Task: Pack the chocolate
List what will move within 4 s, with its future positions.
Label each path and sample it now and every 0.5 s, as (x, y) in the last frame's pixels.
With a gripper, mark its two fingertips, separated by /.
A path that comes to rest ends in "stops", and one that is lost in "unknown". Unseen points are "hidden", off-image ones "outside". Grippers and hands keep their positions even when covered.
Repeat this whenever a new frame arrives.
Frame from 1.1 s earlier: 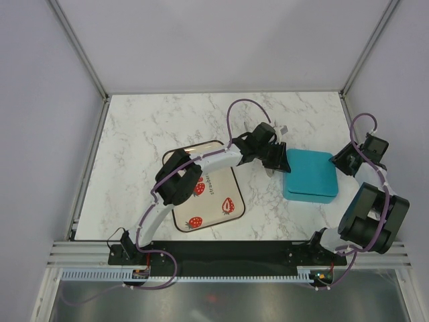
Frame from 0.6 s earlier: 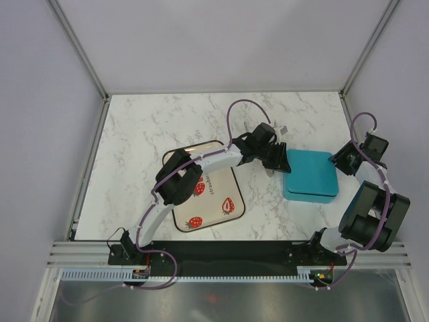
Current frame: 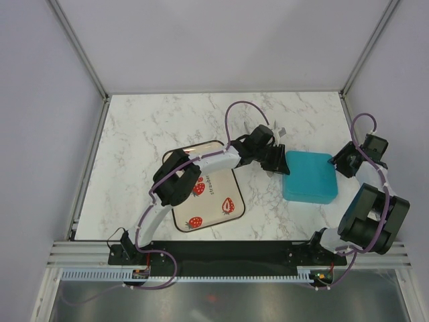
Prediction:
teal box lid: (310, 175) (310, 176) (310, 176) (310, 176) (312, 177) (314, 182) stops
robot's left gripper: (283, 173)/(289, 174) (282, 175)/(288, 176) (281, 176)/(287, 177) (280, 177)/(287, 177) (287, 176)/(292, 176) (268, 159)/(275, 159) (234, 158)/(242, 159) (220, 157)/(231, 160) (202, 151)/(220, 157)
robot's right gripper: (330, 161)/(337, 168) (333, 159)/(345, 170) (331, 157)/(335, 160) (322, 165)/(322, 165) (329, 153)/(329, 153) (315, 136)/(315, 136) (307, 158)/(307, 158) (292, 147)/(297, 150) (269, 156)/(290, 158)

